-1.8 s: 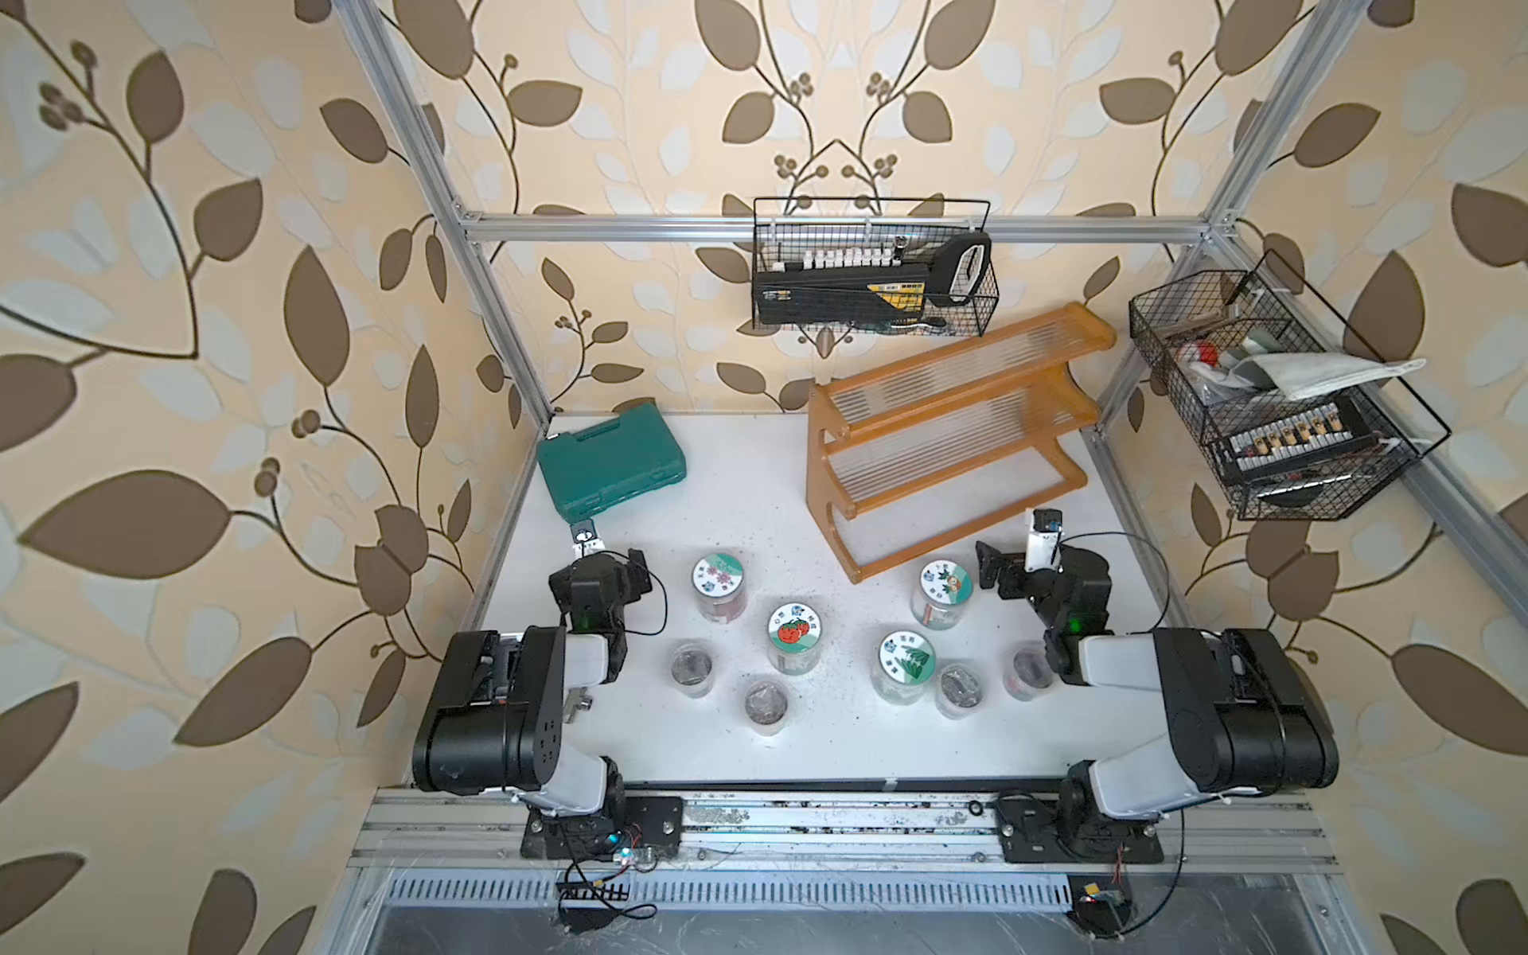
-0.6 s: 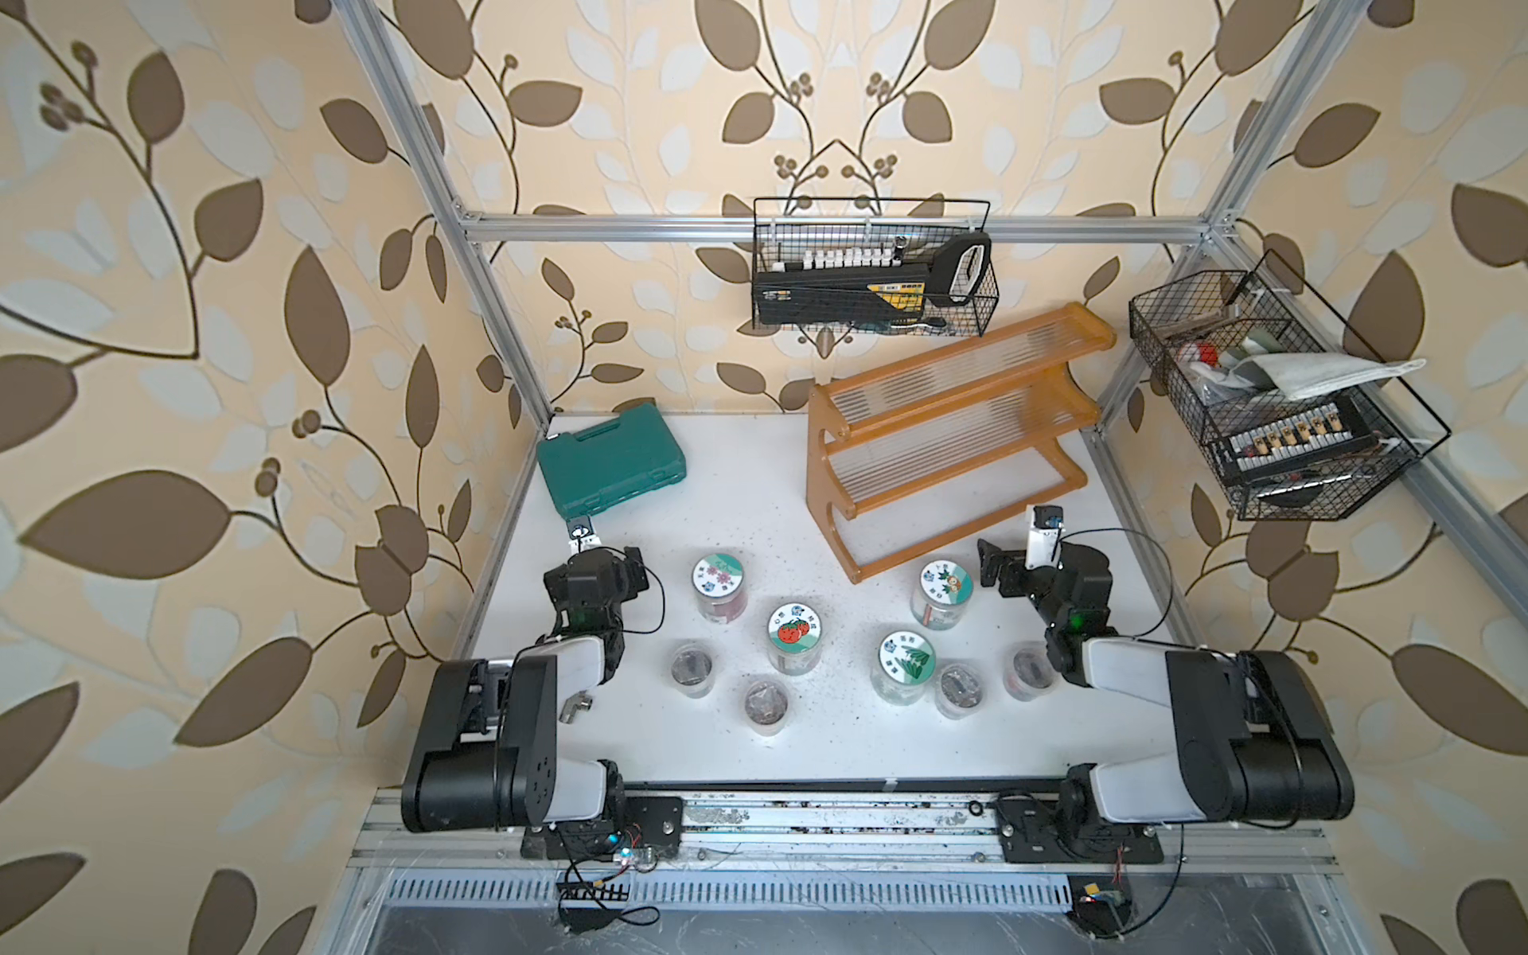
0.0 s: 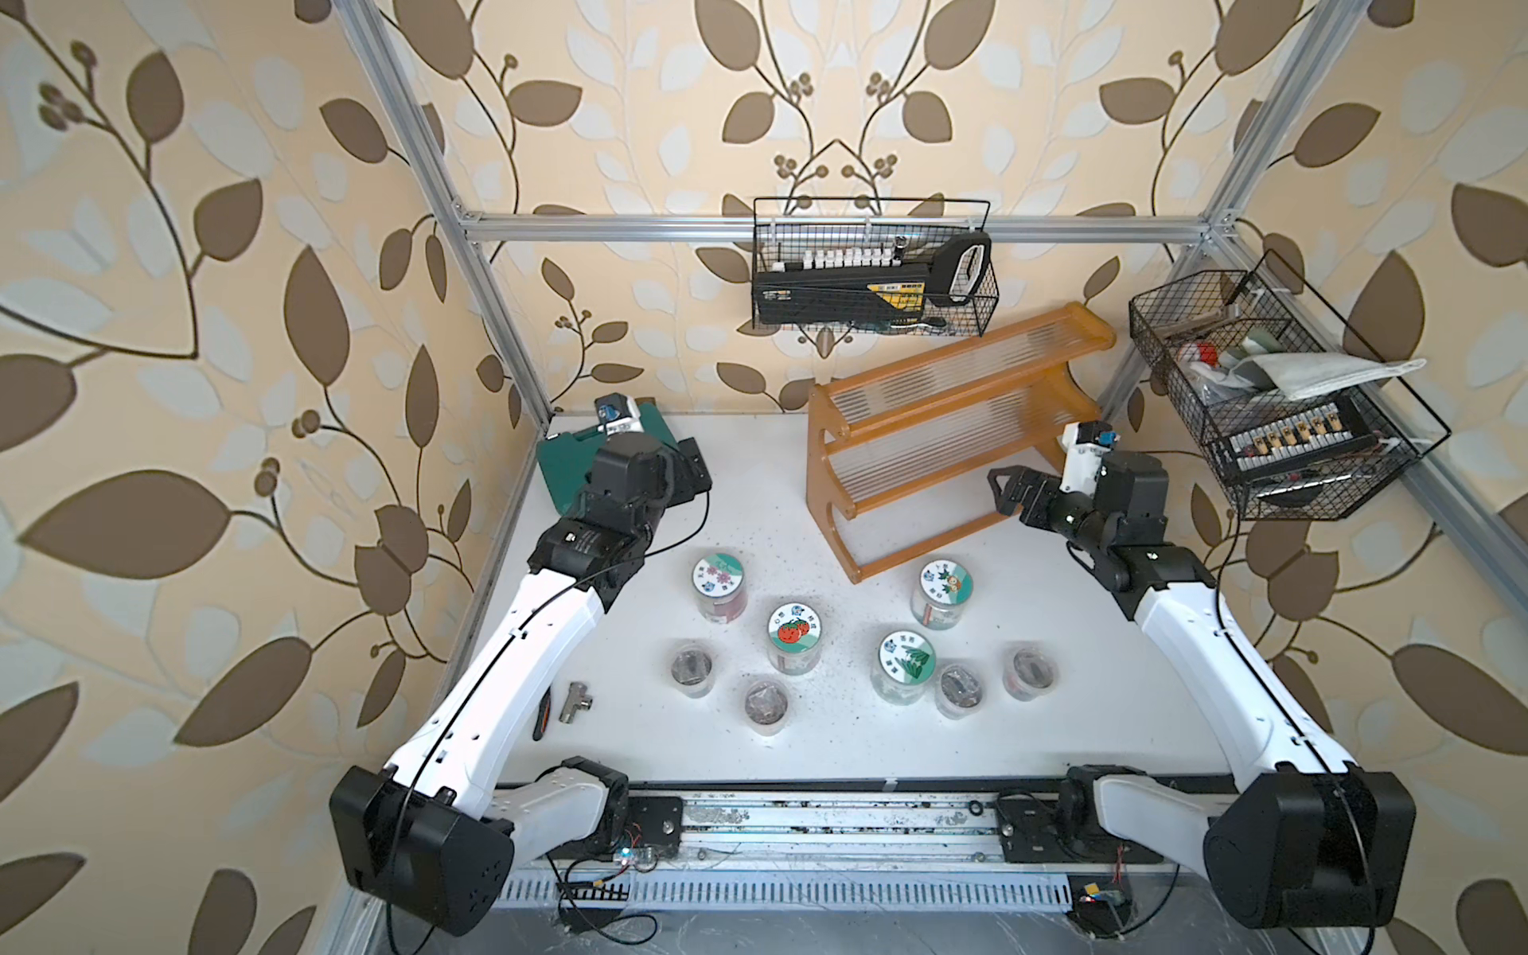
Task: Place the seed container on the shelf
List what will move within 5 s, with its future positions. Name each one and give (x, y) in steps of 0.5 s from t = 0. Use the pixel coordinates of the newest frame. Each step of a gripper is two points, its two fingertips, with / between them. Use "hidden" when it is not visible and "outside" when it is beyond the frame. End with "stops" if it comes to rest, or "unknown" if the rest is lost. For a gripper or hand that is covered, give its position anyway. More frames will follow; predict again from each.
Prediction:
wooden tiered shelf: (948, 437) (948, 437) (948, 437) (948, 437) (931, 437) (895, 444) (879, 448) (863, 452) stops
robot's left gripper: (629, 465)/(693, 446) (781, 441)/(846, 434) (793, 426)/(858, 420) (793, 424)/(847, 419) (792, 414)/(814, 412) (745, 408)/(756, 406) (704, 404)/(714, 403) (690, 399)/(698, 398) (690, 398)/(697, 398) (684, 397)/(691, 397) (669, 403)/(716, 398)
robot's right gripper: (991, 474)/(1044, 489) (898, 528)/(943, 528) (884, 539)/(933, 532) (885, 535)/(935, 528) (885, 535)/(935, 528) (885, 535)/(936, 528) stops

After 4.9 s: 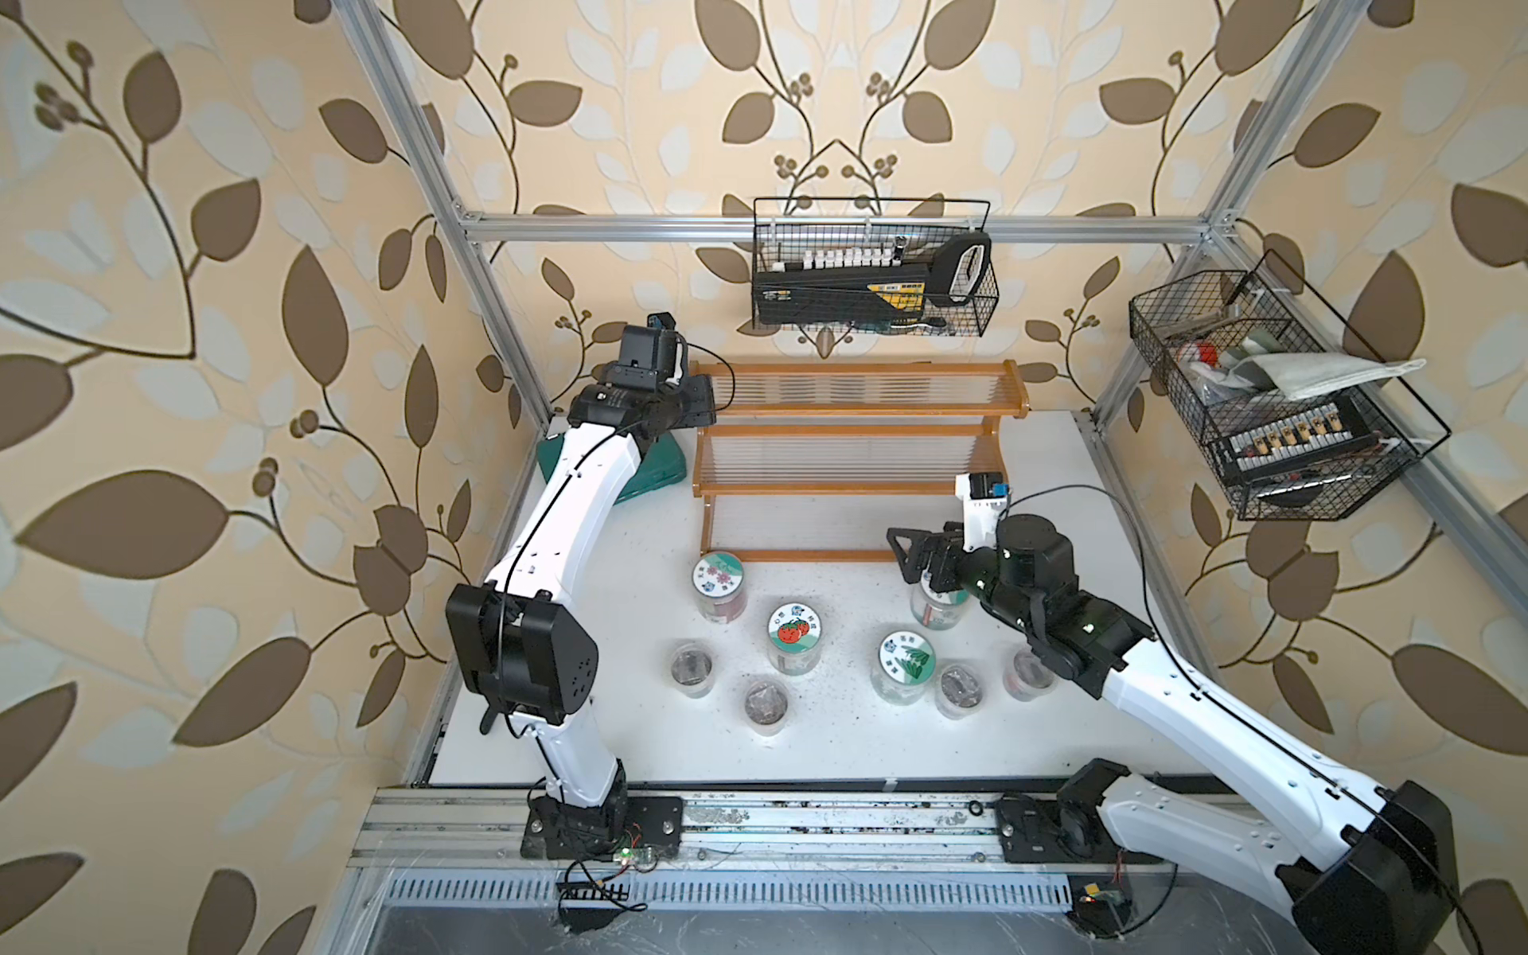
clear seed cup with purple label: (957, 690) (957, 690) (957, 690) (957, 690) (957, 690) (957, 690) (957, 690) (957, 690) (963, 671) (972, 642) hidden
robot's left gripper: (673, 401)/(712, 398) (651, 403)/(715, 395) (679, 493)/(737, 480) (704, 534)/(762, 526) (706, 537)/(763, 529) (708, 537)/(765, 529) (711, 539)/(767, 530) (711, 538)/(767, 529) (733, 538)/(789, 536) (839, 571)/(885, 621) (880, 604)/(907, 673)
robot's right gripper: (891, 532)/(944, 528) (909, 550)/(966, 550) (917, 633)/(980, 627) (931, 694)/(999, 681) (929, 701)/(995, 689) (925, 691)/(989, 684) (926, 690)/(986, 685) (934, 692)/(983, 688) (941, 671)/(987, 668) (952, 639)/(999, 631) (927, 642)/(975, 626)

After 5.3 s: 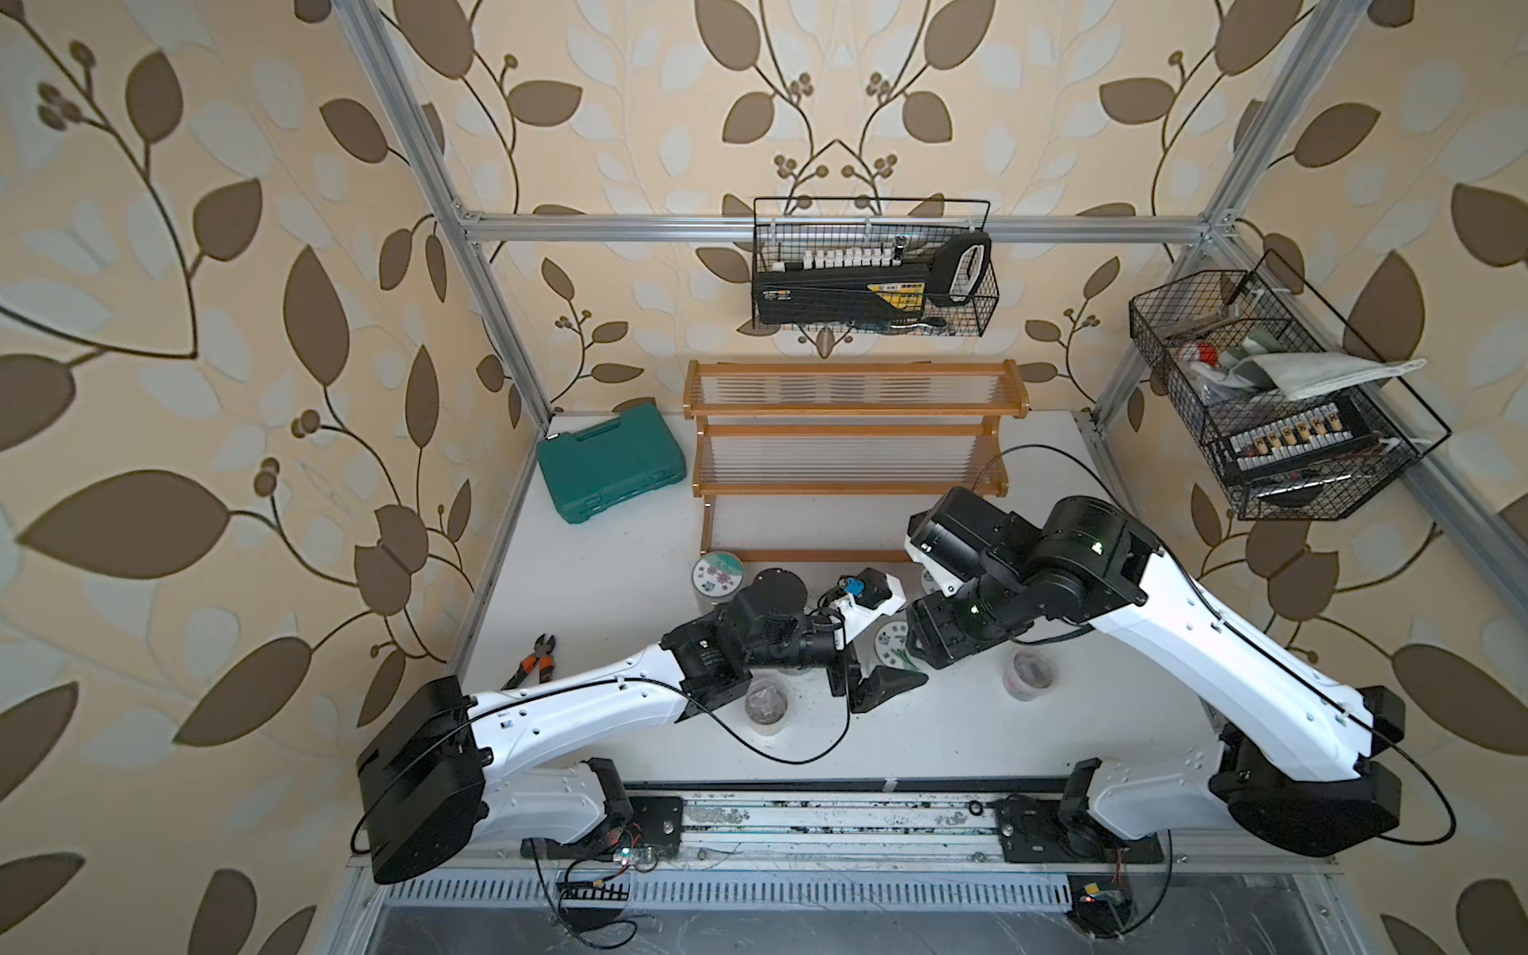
clear seed cup with purple label: hidden hidden hidden hidden hidden hidden hidden (877, 565) (807, 472) (738, 380) (731, 380)
robot's left gripper: (902, 609)/(925, 679) (917, 609)/(938, 685) (908, 608)/(931, 683) (899, 582)/(932, 655) (894, 585)/(927, 655) (899, 597)/(922, 645) (902, 599)/(921, 639) (869, 560)/(893, 590) (772, 421)/(809, 437) (720, 376)/(758, 381) (715, 378)/(751, 379)
robot's right gripper: (914, 648)/(961, 629) (913, 654)/(960, 635) (908, 646)/(956, 629) (889, 627)/(937, 619) (888, 624)/(937, 619) (885, 623)/(934, 619) (882, 622)/(949, 614) (958, 591)/(1029, 582) (948, 602)/(1018, 594) (936, 602)/(1004, 595) (937, 600)/(1005, 595)

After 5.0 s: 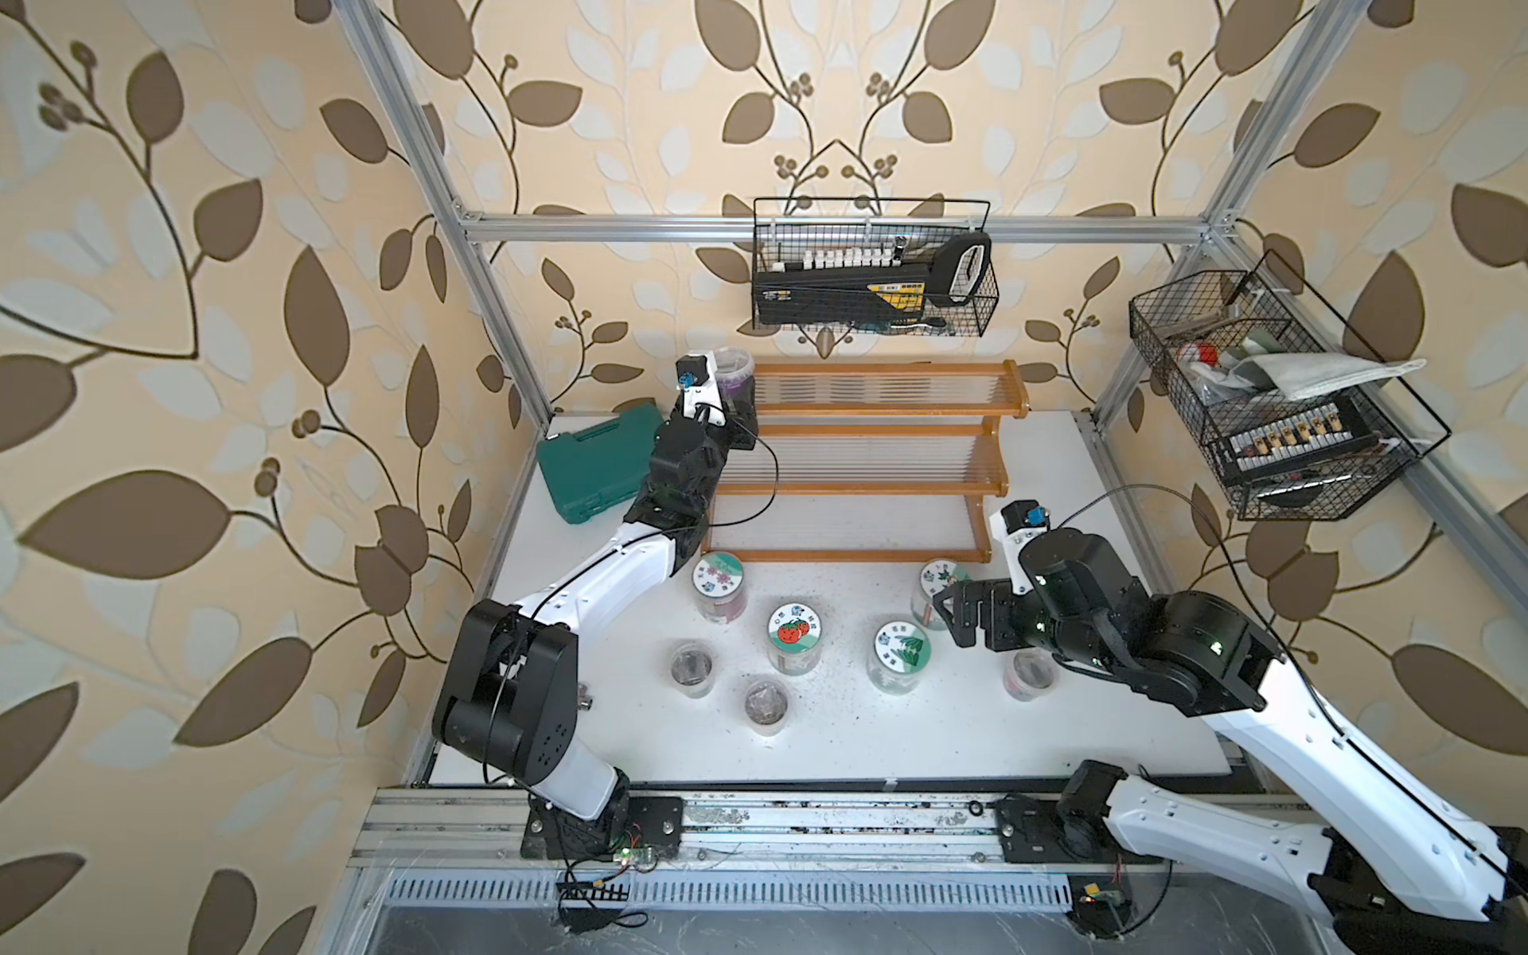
robot's left gripper: (715, 378)/(751, 379) (713, 374)/(750, 375) (704, 375)/(761, 377) (690, 374)/(751, 378) (684, 373)/(734, 377) (682, 379)/(730, 383) (677, 376)/(725, 379) (673, 385)/(728, 389) (679, 405)/(742, 411) (678, 487)/(737, 475) (654, 544)/(715, 533)
robot's right gripper: (937, 600)/(1005, 595) (939, 601)/(1007, 595) (940, 605)/(1007, 600) (940, 606)/(1006, 602) (937, 607)/(1004, 603) (937, 608)/(1003, 605) (934, 609)/(999, 606) (933, 610)/(998, 607) (929, 613)/(993, 608) (859, 652)/(918, 637) (779, 700)/(841, 675)

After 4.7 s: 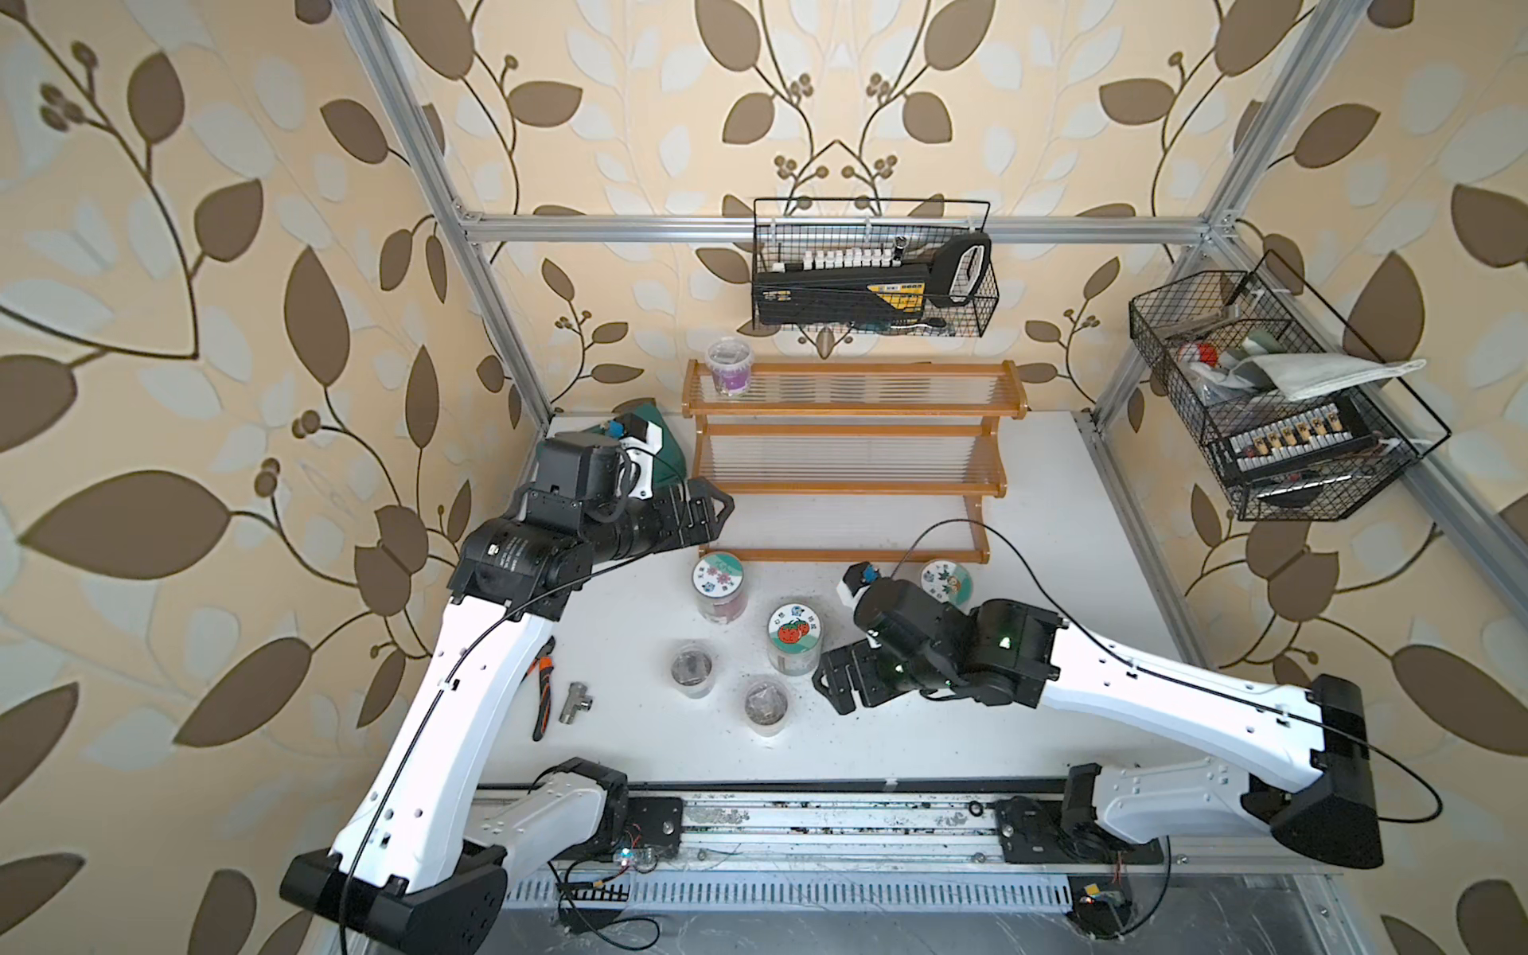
clear seed cup with red label: (766, 707) hidden hidden hidden hidden hidden hidden (878, 644) (896, 641) stops
robot's left gripper: (670, 518)/(730, 504) (650, 555)/(711, 545) (640, 564)/(701, 559) (640, 563)/(702, 558) (641, 565)/(702, 560) (647, 563)/(707, 560) (721, 558)/(759, 579) (800, 602)/(823, 660) (870, 609)/(896, 683) (892, 585)/(922, 659) (905, 587)/(931, 654)
robot's right gripper: (816, 681)/(876, 658) (761, 715)/(824, 688) (734, 729)/(798, 701) (735, 719)/(799, 694) (746, 719)/(797, 698) (763, 713)/(805, 695) (808, 669)/(852, 651) (873, 642)/(916, 628) (903, 640)/(944, 629) stops

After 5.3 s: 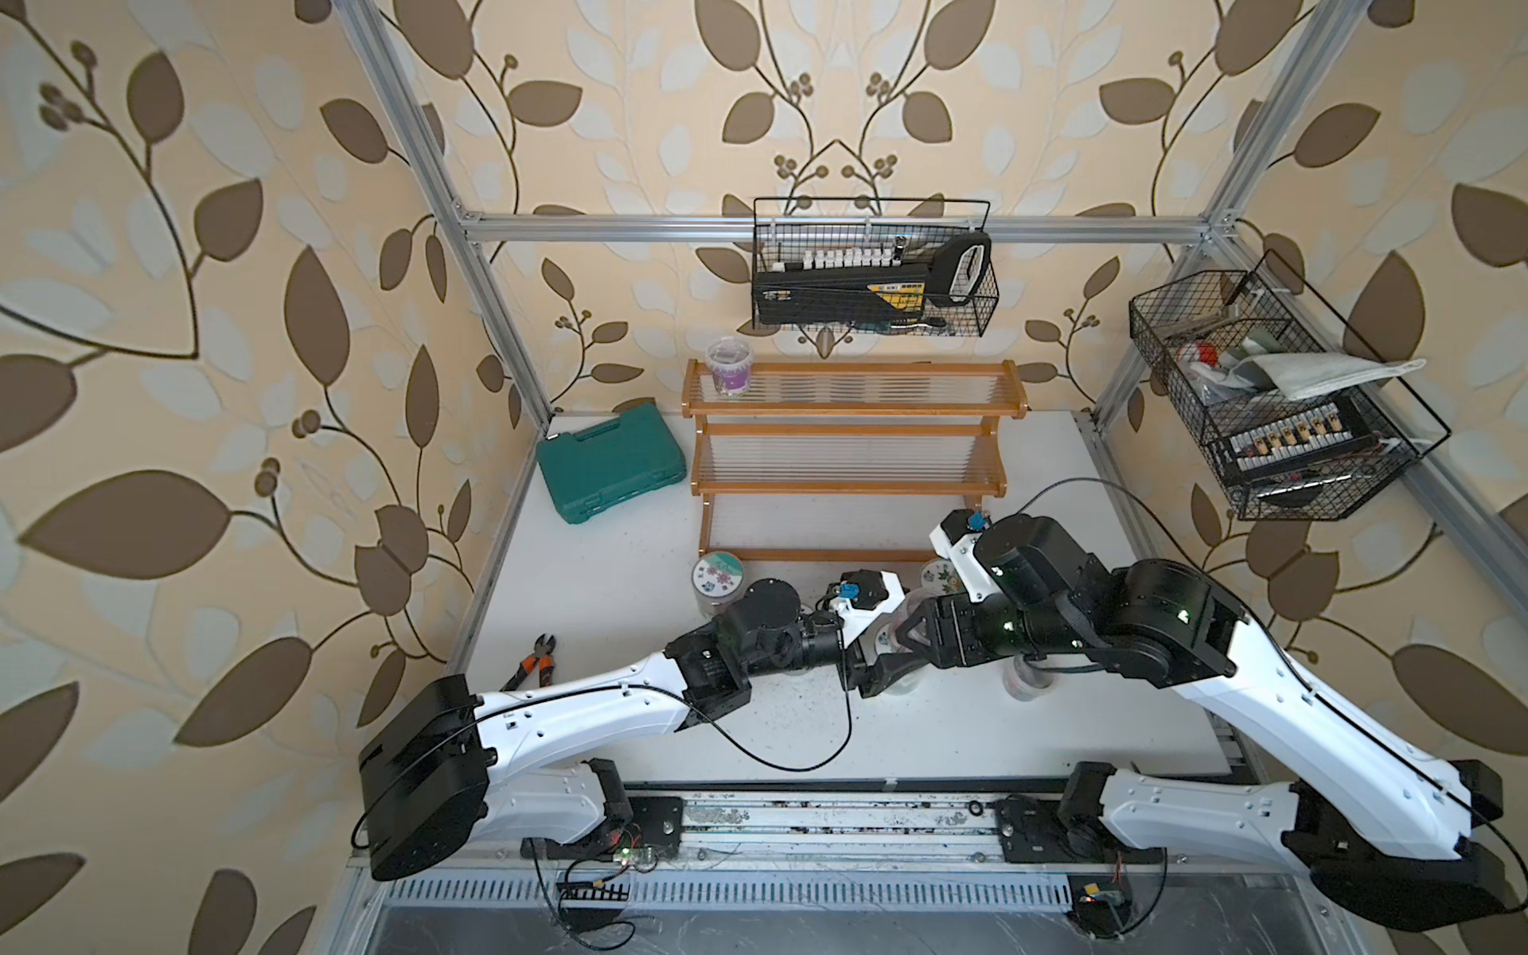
clear seed cup with red label: (902, 637) (898, 635) (898, 633) (886, 553) (836, 444) (807, 393) (793, 377) stops
robot's left gripper: (908, 593)/(931, 652) (915, 605)/(930, 646) (916, 605)/(930, 643) (888, 545)/(912, 575) (818, 417)/(851, 431) (791, 387)/(824, 392) (778, 379)/(809, 380) (781, 377)/(811, 378) (771, 375)/(817, 376) (766, 378)/(824, 381) (764, 387)/(814, 392)
robot's right gripper: (902, 635)/(943, 627) (895, 634)/(940, 626) (901, 631)/(962, 617) (948, 619)/(1014, 607) (924, 645)/(990, 632) (918, 652)/(982, 640) stops

